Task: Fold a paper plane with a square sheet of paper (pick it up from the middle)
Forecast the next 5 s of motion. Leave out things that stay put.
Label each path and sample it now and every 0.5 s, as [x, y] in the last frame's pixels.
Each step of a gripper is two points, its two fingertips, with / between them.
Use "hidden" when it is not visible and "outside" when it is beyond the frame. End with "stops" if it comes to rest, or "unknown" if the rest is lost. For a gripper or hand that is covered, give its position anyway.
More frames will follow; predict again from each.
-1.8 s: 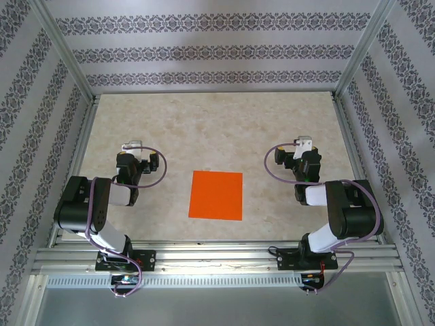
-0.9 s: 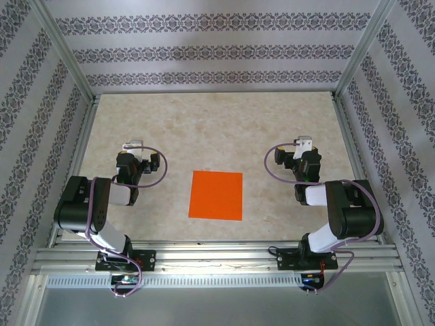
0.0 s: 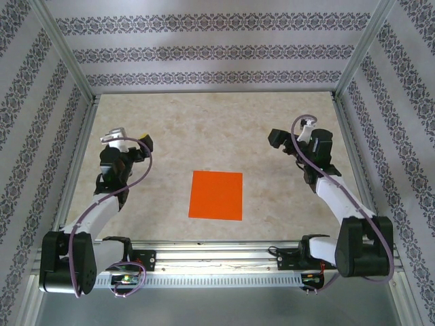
orange paper sheet: [216, 195] [216, 195] [216, 195] [216, 195] [212, 187] [209, 181] stops
robot's left gripper: [122, 139]/[145, 135] [145, 152]/[161, 147] [139, 160]/[156, 150] [149, 161]/[163, 151] [156, 161]/[170, 153] [179, 167]/[194, 165] [200, 171]/[216, 173] [201, 175]/[218, 178] [200, 177]/[217, 180] stops
robot's right gripper: [272, 131]/[289, 136] [230, 167]/[245, 173] [213, 182]/[230, 187] [213, 186]/[231, 192] [212, 177]/[231, 186] [210, 166]/[228, 174] [257, 163]/[274, 175] [252, 167]/[268, 180] [245, 170]/[260, 183] stops

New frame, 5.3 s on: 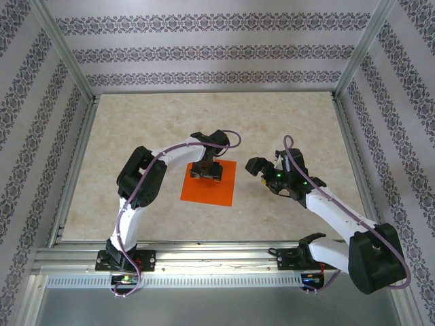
orange paper sheet: [209, 181] [210, 181] [210, 181] [210, 181] [210, 181] [208, 181] [207, 182] [207, 182] [207, 181] [208, 182] [224, 178]
robot's left gripper: [200, 178]/[215, 180] [200, 177]/[218, 179] [203, 177]/[222, 179] [202, 178]/[220, 180] [203, 177]/[220, 180] [201, 177]/[220, 179] [200, 178]/[220, 180] [201, 178]/[220, 181] [203, 178]/[218, 180] [208, 180]/[215, 181] [222, 171]/[229, 171]
robot's right gripper: [247, 167]/[261, 180] [247, 167]/[261, 180] [246, 170]/[261, 183] [246, 170]/[261, 183] [248, 167]/[262, 180] [248, 169]/[263, 182] [249, 169]/[264, 183] [250, 169]/[264, 183] [250, 169]/[264, 183] [250, 168]/[264, 182] [260, 170]/[277, 183]

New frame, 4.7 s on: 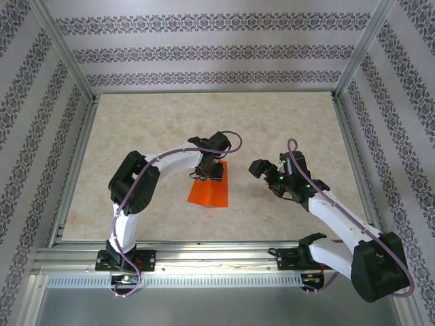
orange paper sheet: [209, 183] [235, 174] [234, 179] [227, 184] [226, 185] [226, 185] [226, 185] [223, 185] stops
robot's left gripper: [211, 179]/[217, 180] [230, 170]/[236, 169] [229, 175]/[235, 172] [218, 183]/[226, 180] [215, 183]/[225, 181] [214, 183]/[225, 180] [214, 183]/[225, 180] [199, 175]/[220, 171] [181, 167]/[198, 163] [202, 178]/[210, 173] [207, 179]/[215, 176]
robot's right gripper: [251, 169]/[265, 183] [270, 162]/[286, 176] [257, 164]/[269, 175] [245, 170]/[258, 180] [244, 175]/[251, 180] [237, 185]/[238, 185] [234, 189]/[234, 189] [229, 190]/[229, 190] stops

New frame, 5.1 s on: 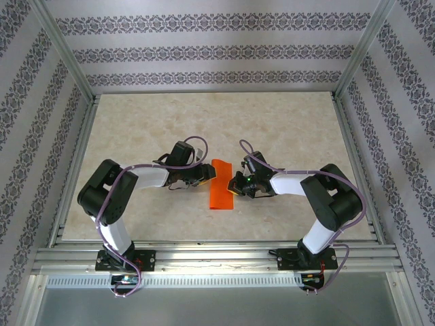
robot's right gripper: [228, 189]/[228, 189] [228, 189]/[228, 189] [248, 166]/[251, 169] [256, 177]/[259, 180] [255, 178]/[258, 181] [254, 180]/[257, 182] [252, 180]/[254, 183] [249, 182]/[249, 183] [230, 185]/[230, 185] [244, 180]/[244, 180] [236, 181]/[236, 181]

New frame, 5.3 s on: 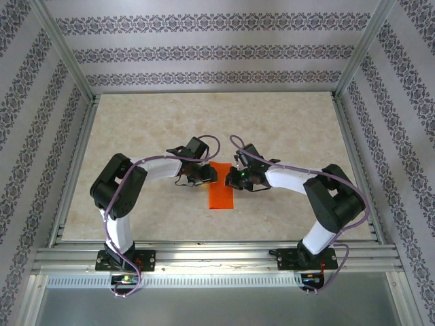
robot's left gripper: [208, 182]/[215, 181] [208, 182]/[215, 181] [203, 177]/[212, 175] [216, 177]/[216, 177] [213, 189]/[213, 189] [213, 184]/[213, 184] [213, 195]/[213, 195] [212, 193]/[212, 193] [214, 201]/[215, 200] [217, 200]/[217, 200] [216, 206]/[216, 206]

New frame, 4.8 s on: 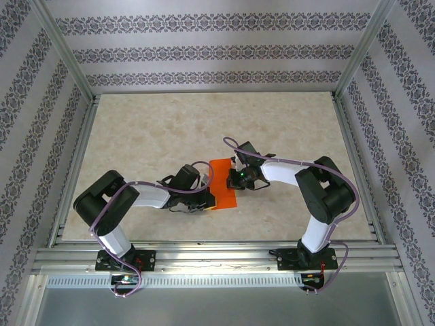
robot's left gripper: [216, 205]/[216, 205] [214, 209]/[214, 209] [215, 194]/[215, 194] [215, 182]/[215, 182] [214, 184]/[214, 184] [214, 173]/[214, 173] [212, 176]/[213, 176] [211, 171]/[212, 170] [208, 168]/[209, 168] [206, 163]/[207, 163] [202, 160]/[203, 159]

